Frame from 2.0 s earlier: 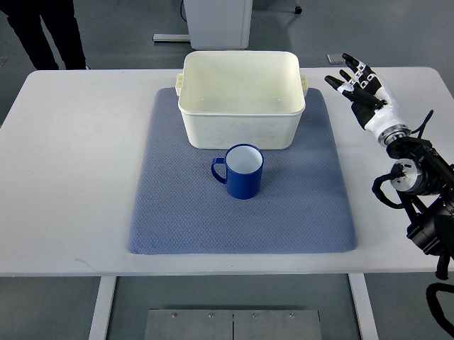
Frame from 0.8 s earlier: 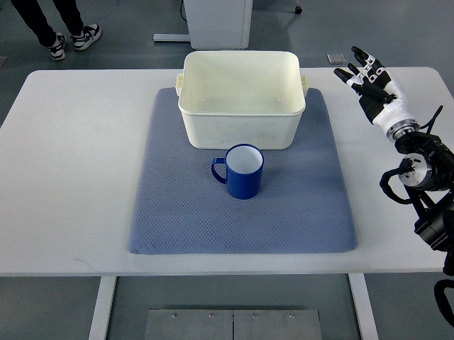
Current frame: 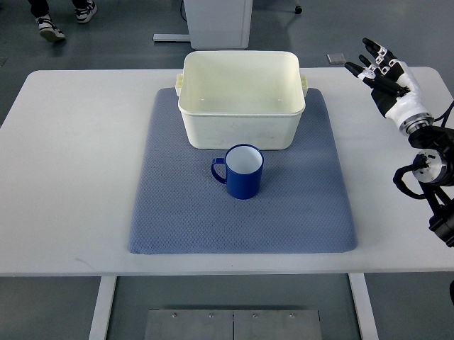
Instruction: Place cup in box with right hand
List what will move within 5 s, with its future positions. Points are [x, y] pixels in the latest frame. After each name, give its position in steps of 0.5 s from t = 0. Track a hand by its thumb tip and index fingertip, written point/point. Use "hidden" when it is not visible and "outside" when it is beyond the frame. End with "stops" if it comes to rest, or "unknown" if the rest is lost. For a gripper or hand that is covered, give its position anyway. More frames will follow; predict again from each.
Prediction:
right robot hand: [345, 64]/[364, 40] [321, 40]/[336, 0] [304, 78]/[300, 22] [290, 122]/[276, 64] [277, 159]/[258, 102] [268, 166]/[251, 112] [260, 167]/[246, 115] [251, 169]/[240, 117] [243, 164]/[237, 115] [243, 165]/[238, 117] [243, 172]/[239, 126]

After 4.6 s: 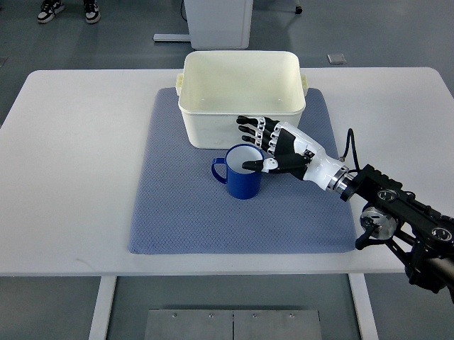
blue mug: [243, 171] [243, 171] [243, 171] [243, 171] [243, 171] [241, 172] [239, 171] [250, 163] [275, 157] [307, 121] [305, 77]
right robot hand: [243, 166]/[238, 118] [243, 174]/[239, 128] [243, 182]/[239, 139] [238, 184]/[235, 141] [231, 184]/[230, 143] [224, 187]/[224, 145] [222, 182]/[223, 144] [233, 166]/[234, 133] [258, 161]/[255, 125] [290, 127]/[285, 87] [286, 82]/[283, 41]

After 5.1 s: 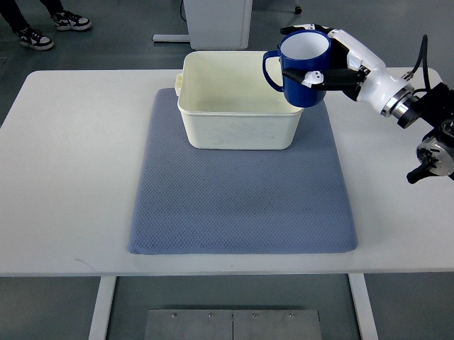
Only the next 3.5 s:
blue mug: [302, 68] [269, 62] [254, 62] [251, 74] [243, 101] stops
right robot hand: [283, 72]/[281, 30] [248, 62]/[252, 26] [232, 61]/[241, 27] [231, 65]/[242, 28] [228, 73]/[241, 30] [275, 61]/[291, 21] [321, 54]/[338, 22] [336, 60]/[355, 40]

